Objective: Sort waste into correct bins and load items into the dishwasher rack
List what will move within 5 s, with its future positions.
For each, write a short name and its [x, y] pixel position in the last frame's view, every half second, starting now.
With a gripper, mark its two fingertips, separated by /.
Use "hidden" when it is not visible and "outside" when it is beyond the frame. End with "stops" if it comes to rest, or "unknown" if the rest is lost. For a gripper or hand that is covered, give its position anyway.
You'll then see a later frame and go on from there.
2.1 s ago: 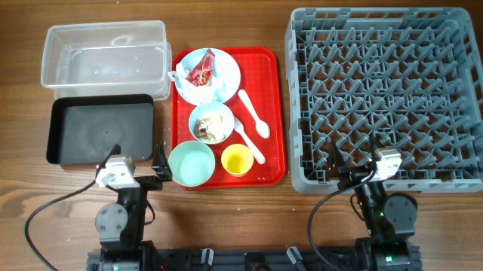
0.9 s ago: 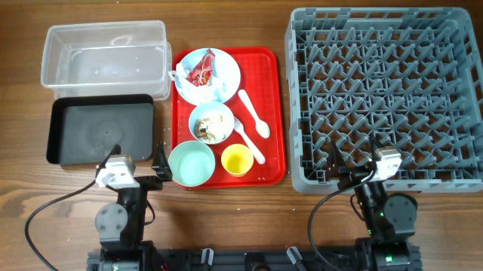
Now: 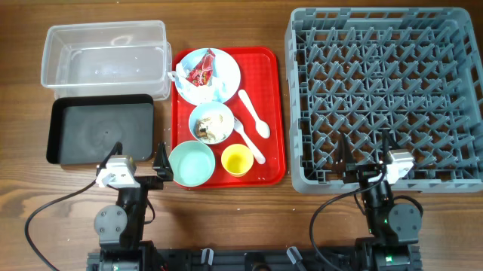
red wrapper: [202, 70] [202, 70] [202, 70] [202, 70] [204, 68] [202, 53] hidden [112, 57] stops
crumpled white napkin: [198, 83] [198, 83] [198, 83] [198, 83] [198, 84] [192, 71] [106, 59] [117, 69] stops
robot's left gripper: [122, 143]/[161, 141] [115, 134]/[158, 134] [139, 79]/[175, 73] [188, 69]/[221, 64] [194, 82]/[213, 80] [201, 56]/[201, 56] [100, 50]/[112, 39] [121, 45]/[143, 26] [183, 82]/[211, 76] [229, 119]/[245, 120] [234, 125]/[234, 125]
robot's right gripper: [342, 134]/[382, 131] [347, 123]/[396, 114] [332, 80]/[376, 65] [320, 87]/[358, 79] [316, 91]/[351, 85] stops

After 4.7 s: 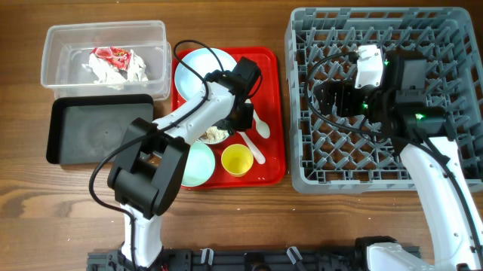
light blue bowl: [211, 123] [212, 114] [171, 118] [131, 123] [100, 108] [99, 110] [102, 112] [104, 113] [120, 115] [177, 118] [199, 120]
rice and food scraps: [211, 126] [213, 118] [169, 123] [125, 128] [97, 134] [97, 141] stops
robot's left gripper: [232, 125]/[241, 126] [235, 116]/[235, 116] [196, 112]/[196, 112] [146, 109]/[146, 109] [102, 98]/[103, 98] [93, 101]/[93, 101] [94, 102]/[94, 102] [93, 102]/[92, 102] [111, 95]/[111, 95] [219, 110]/[219, 110] [217, 121]/[234, 121]

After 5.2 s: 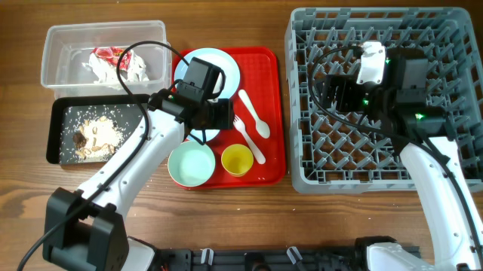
light blue bowl: [199, 120] [199, 120] [201, 121] [308, 36] [325, 28] [318, 39] [312, 50] stops
mint green bowl: [192, 163] [192, 163] [190, 165] [191, 163] [192, 163] [192, 163] [192, 163] [192, 163] [192, 163] [191, 161] [190, 153]
robot's left gripper: [215, 116]/[234, 116] [108, 107]/[140, 85] [96, 114]/[127, 88] stops
robot's right gripper: [316, 83]/[351, 82] [226, 90]/[253, 82] [221, 118]/[223, 117] [330, 20]/[330, 20] [345, 21]/[345, 20] [310, 41]/[323, 28] [246, 47]/[272, 23] [207, 105]/[232, 93] [199, 145]/[214, 135] [198, 156]/[202, 153] [205, 145]/[206, 145]

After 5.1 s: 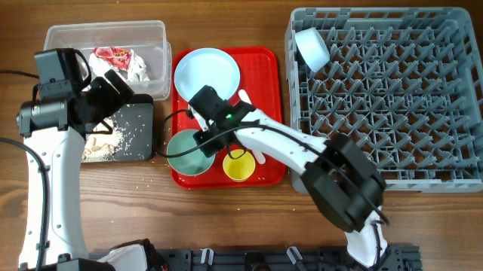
light blue plate: [208, 77] [208, 77] [208, 77] [208, 77] [208, 77] [208, 77] [208, 77] [212, 79] [214, 80] [214, 80] [217, 72]
mint green bowl: [190, 152] [232, 122] [279, 103] [327, 83] [326, 96] [316, 111] stops
robot's right gripper: [206, 143]/[207, 143] [319, 58]/[320, 57] [384, 66]/[384, 66] [358, 74]/[358, 74] [317, 89]/[334, 77] [275, 94]/[307, 74] [219, 64]/[241, 63] [227, 82]/[235, 83] [247, 77]/[260, 79] [244, 82]/[251, 83] [244, 78]/[245, 78]

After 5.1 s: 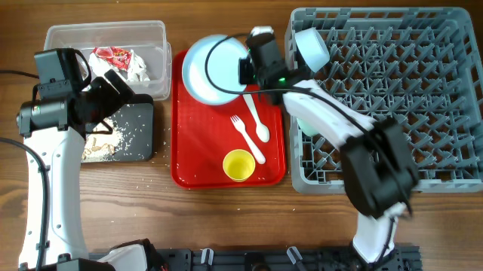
light blue plate: [217, 69] [265, 29] [331, 25] [368, 37] [356, 55] stops
yellow cup: [239, 166] [239, 166] [239, 166] [239, 166] [239, 166] [239, 166] [239, 166] [239, 163] [241, 158] [252, 132] [232, 112]
robot's left gripper: [96, 115]/[127, 88] [96, 115]/[127, 88] [96, 115]/[127, 88] [96, 115]/[127, 88] [96, 115]/[127, 88] [96, 115]/[127, 88] [110, 112]/[138, 86] [212, 146]/[240, 141] [229, 162]/[229, 162] [241, 134]/[241, 134] [210, 100]/[210, 100]
robot's right gripper: [249, 61]/[249, 61] [300, 29]/[300, 29] [379, 21]/[380, 21] [388, 20]/[388, 20] [347, 37]/[371, 24] [300, 45]/[342, 30] [285, 55]/[323, 49] [302, 60]/[342, 58] [304, 60]/[345, 59] [268, 71]/[298, 67] [248, 81]/[251, 69]

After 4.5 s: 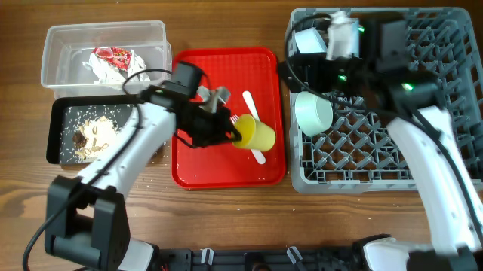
yellow cup: [254, 133] [233, 114] [213, 94] [211, 92] [229, 85] [324, 84] [365, 120] [353, 141] [345, 161] [339, 163] [339, 163]
robot's left gripper: [241, 137]/[241, 137] [211, 101]/[211, 101] [207, 98]/[207, 98] [207, 97]/[207, 97] [207, 99]/[206, 94] [182, 110]/[202, 101] [167, 113]/[194, 104] [167, 113]/[193, 104] [166, 113]/[193, 104] [166, 113]/[193, 104] [166, 110]/[193, 100]
robot's right gripper: [273, 69]/[304, 66] [247, 80]/[252, 68] [229, 99]/[226, 82] [214, 98]/[215, 86] [230, 84]/[234, 76] [333, 88]/[356, 91] [357, 115]/[383, 120] [345, 137]/[370, 142] [333, 153]/[365, 159] [326, 103]/[356, 108] [245, 106]/[271, 98]

